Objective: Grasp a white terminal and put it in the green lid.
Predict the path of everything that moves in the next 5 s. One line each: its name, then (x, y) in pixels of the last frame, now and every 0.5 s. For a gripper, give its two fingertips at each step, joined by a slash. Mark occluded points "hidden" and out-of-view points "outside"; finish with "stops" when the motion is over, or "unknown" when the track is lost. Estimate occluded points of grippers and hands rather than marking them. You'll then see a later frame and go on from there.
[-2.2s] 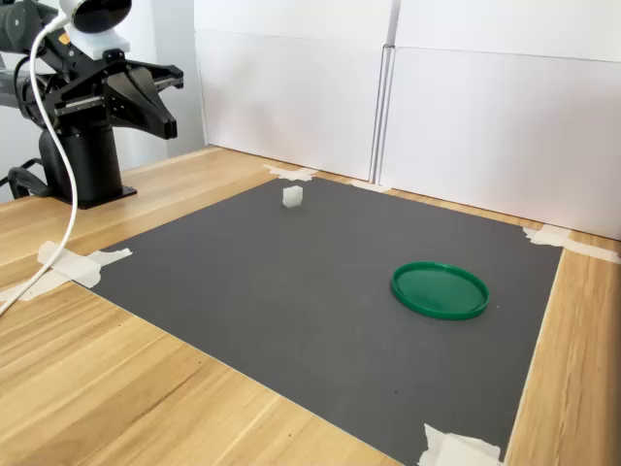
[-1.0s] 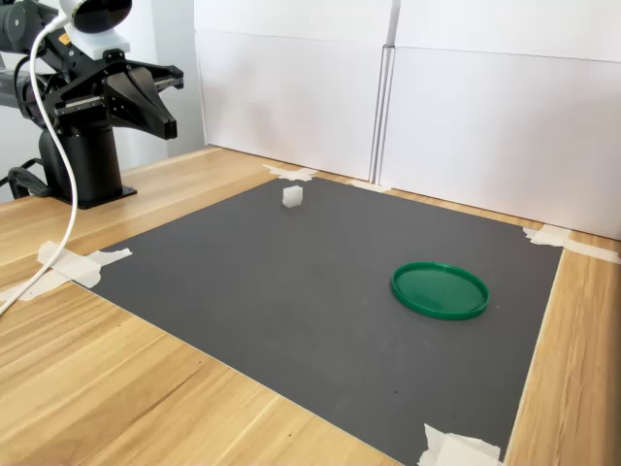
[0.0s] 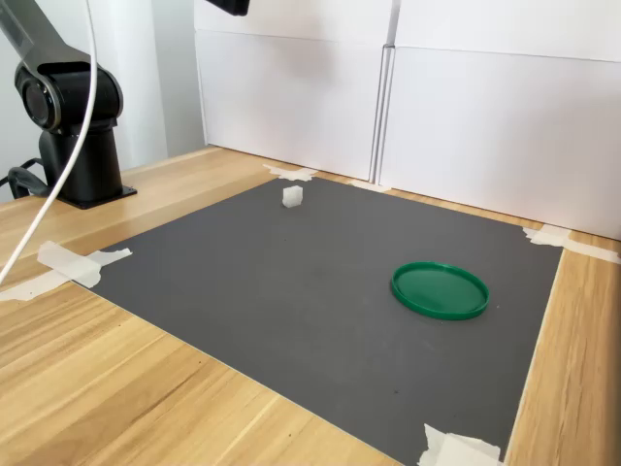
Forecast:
black robot gripper: (239, 10)/(244, 9) (261, 31)/(266, 30) (283, 53)/(287, 51) (298, 74)/(302, 73) (287, 93)/(291, 93) (281, 102)/(287, 103) (277, 110)/(296, 113) (273, 118)/(305, 123) (266, 148)/(302, 155) (272, 168)/(306, 178) (277, 180)/(310, 191)

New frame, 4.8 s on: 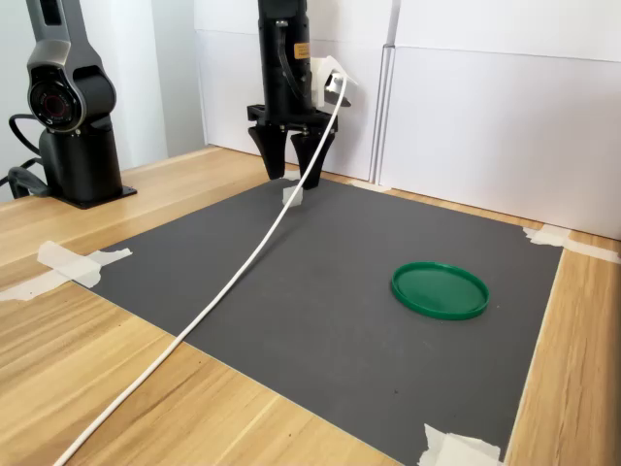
white terminal block: (292, 196) (292, 196) (292, 196) (293, 197) (293, 197) (310, 181) (376, 153) (416, 219) (438, 262) (442, 278) (442, 278)
black robot gripper: (277, 177)/(310, 186) (277, 185)/(309, 197) (279, 190)/(311, 203) (285, 193)/(305, 200) (286, 197)/(299, 202) (304, 182)/(315, 186) (370, 156)/(381, 158) (410, 221)/(423, 227) (431, 261)/(444, 269) (430, 252)/(463, 274) (466, 119)/(489, 117)

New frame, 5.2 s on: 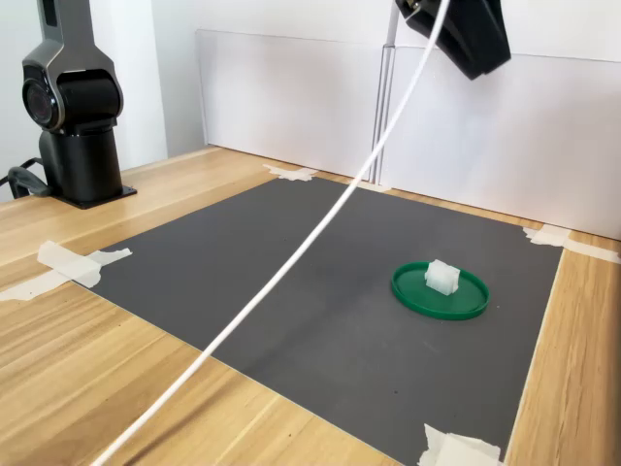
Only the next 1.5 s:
black robot gripper: (477, 75)/(498, 65) outside outside (189, 131)/(195, 129)

